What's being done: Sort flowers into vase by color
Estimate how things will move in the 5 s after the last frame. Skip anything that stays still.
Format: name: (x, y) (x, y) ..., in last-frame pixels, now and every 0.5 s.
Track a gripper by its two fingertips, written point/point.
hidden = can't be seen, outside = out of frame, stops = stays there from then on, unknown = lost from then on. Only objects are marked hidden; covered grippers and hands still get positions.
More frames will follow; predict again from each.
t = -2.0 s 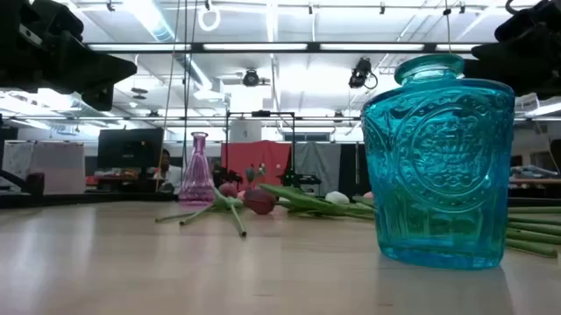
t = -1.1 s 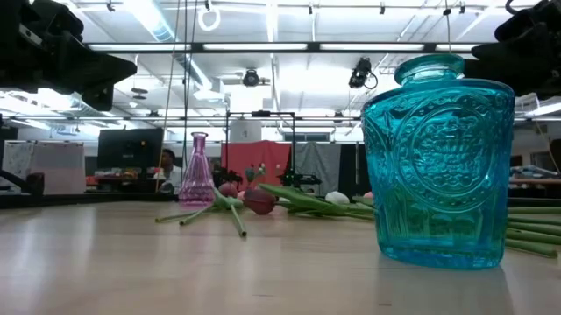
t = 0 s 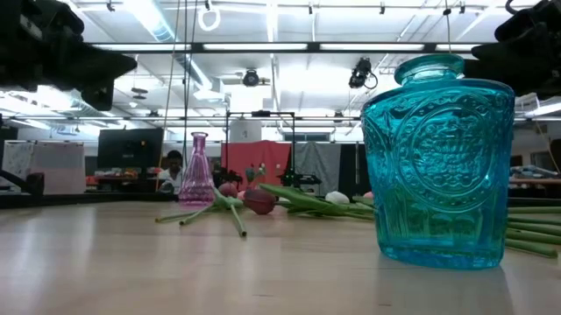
red tulip: (451, 207) (451, 207) (451, 207) (451, 207) (451, 207) (451, 207) (451, 207) (451, 207) (451, 207) (451, 207) (430, 188)
robot's left gripper: (135, 61)/(133, 59) (134, 41)/(133, 38) (135, 40)/(134, 37) (135, 40)/(134, 37) (144, 84)/(143, 77) (141, 80)/(137, 68) (141, 80)/(138, 70) (141, 83)/(137, 73) (140, 84)/(137, 75) (139, 92)/(135, 84) (138, 69)/(134, 59)
robot's right gripper: (470, 53)/(455, 65) (470, 53)/(455, 65) (462, 2)/(450, 16) (421, 78)/(420, 88) (431, 163)/(438, 166) (398, 163)/(411, 169) (427, 198)/(441, 196) (432, 180)/(441, 177) (420, 195)/(431, 194) (426, 211)/(436, 210) (411, 196)/(412, 196)

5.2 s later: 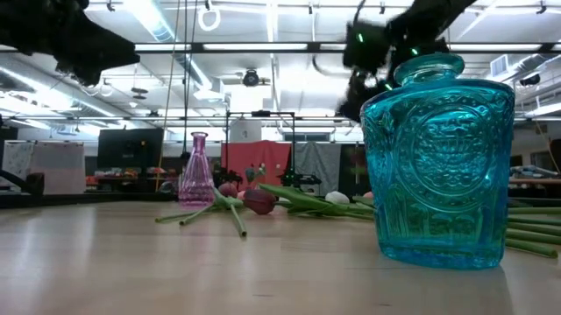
red tulip: (419, 178) (278, 91) (225, 57) (223, 49) (220, 42) (218, 46) (216, 51) (216, 67) (210, 110) (215, 115) (215, 115)
pink tulip: (443, 209) (419, 207) (412, 207) stops
white tulip: (421, 215) (412, 215) stops
robot's left gripper: (139, 59)/(134, 50) (150, 58)/(145, 47) (166, 70)/(165, 61) (164, 77)/(165, 69) stops
robot's right gripper: (365, 164)/(366, 164) (262, 60)/(262, 60) (228, 22)/(228, 22) outside outside (222, 6)/(222, 7) (225, 2)/(226, 3) (220, 21)/(221, 22) (213, 65)/(218, 73) (241, 51)/(250, 61) (290, 99)/(302, 108)

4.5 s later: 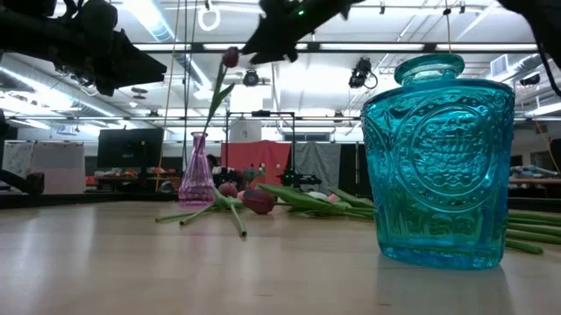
pink tulip: (412, 207) (412, 207) (412, 207) (412, 207) (405, 203) (354, 146) (295, 70) hidden hidden hidden hidden
pair of white tulips: (381, 216) (381, 216) (381, 216) (381, 216) (374, 216) (364, 216) stops
dark red tulip with broad leaves: (346, 210) (346, 210) (346, 210) (346, 210) (337, 210) (324, 209) stops
deep pink tulip: (232, 206) (232, 206) (232, 206) (232, 206) (222, 207) (207, 208) stops
robot's left gripper: (164, 77)/(166, 70) (164, 77)/(166, 70) (164, 77)/(166, 70) (164, 77)/(166, 70) (164, 77)/(166, 70) (164, 78)/(165, 71) (176, 67)/(169, 53) (171, 56)/(165, 46) (156, 36)/(148, 24) (149, 26)/(141, 11) (149, 26)/(141, 11)
robot's right gripper: (241, 51)/(250, 61) (290, 99)/(302, 108) (354, 174)/(369, 177) (377, 198)/(391, 199) (381, 220)/(390, 217) (397, 165)/(398, 165) (226, 20)/(226, 22) outside outside outside outside

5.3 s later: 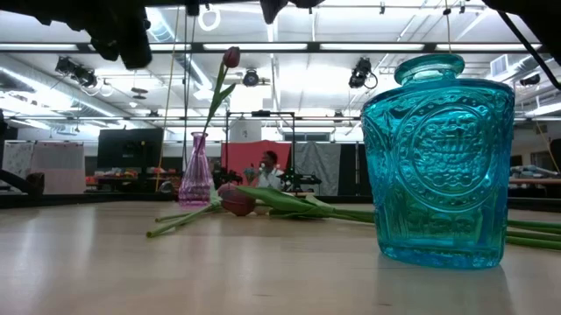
white tulip: (405, 215) (405, 215) (405, 215) (405, 215) (405, 215) (405, 215) (422, 215) (432, 179) (394, 92) (386, 0) (361, 2)
robot's right gripper: outside outside/(72, 2) (221, 73)/(231, 87) (320, 137)/(324, 141) (428, 202)/(441, 200) (462, 205)/(477, 204) (471, 231)/(485, 230) (473, 226)/(474, 225) (376, 86)/(376, 87) outside outside

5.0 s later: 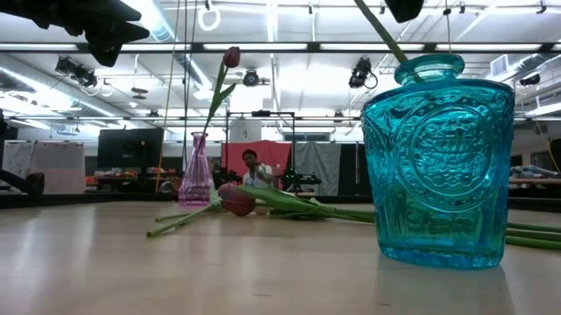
white tulip: (361, 2) (421, 28) (461, 70) stops
pair of white tulips: (364, 216) (364, 216) (364, 216) (364, 216) (364, 216) (364, 216) (364, 216) (364, 216) (364, 216) (364, 216) (351, 211)
blue embossed glass vase: (438, 164) (460, 164) (494, 164) stops
robot's left gripper: (148, 35)/(140, 20) (148, 35)/(140, 19) (148, 35)/(140, 20) (148, 35)/(140, 20) (148, 34)/(140, 19) (151, 33)/(145, 18) (152, 41)/(146, 27) stops
robot's right gripper: outside outside outside (450, 91)/(451, 105) (356, 196)/(364, 196) (313, 201)/(322, 199) (298, 191)/(309, 193) (339, 208)/(351, 206) (343, 213)/(354, 212) (340, 222)/(350, 220) (353, 222)/(354, 221)

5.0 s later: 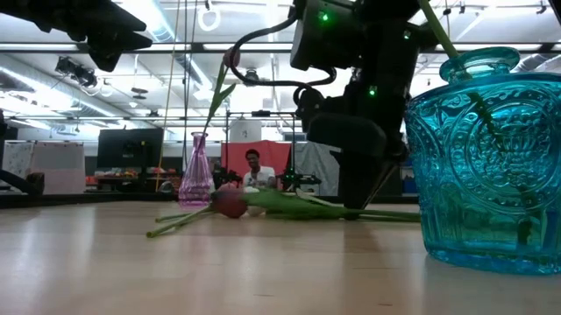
pair of white tulips: (351, 211) (359, 174) (359, 48) (460, 14) (479, 0) (461, 0) (464, 0) (468, 0) (428, 0) (375, 56) (373, 201)
robot's left gripper: (151, 44)/(145, 30) (151, 44)/(145, 30) (149, 49)/(143, 36) (149, 49)/(143, 35) (150, 47)/(144, 33) (149, 49)/(143, 35) (149, 49)/(143, 36) (149, 47)/(143, 34) (152, 32)/(144, 16) (152, 32)/(144, 16) (149, 40)/(142, 25)
robot's right gripper: (353, 222)/(354, 221) (359, 177)/(359, 176) (359, 53)/(360, 53) outside outside outside outside outside outside (347, 46)/(348, 46) (361, 119)/(365, 119)

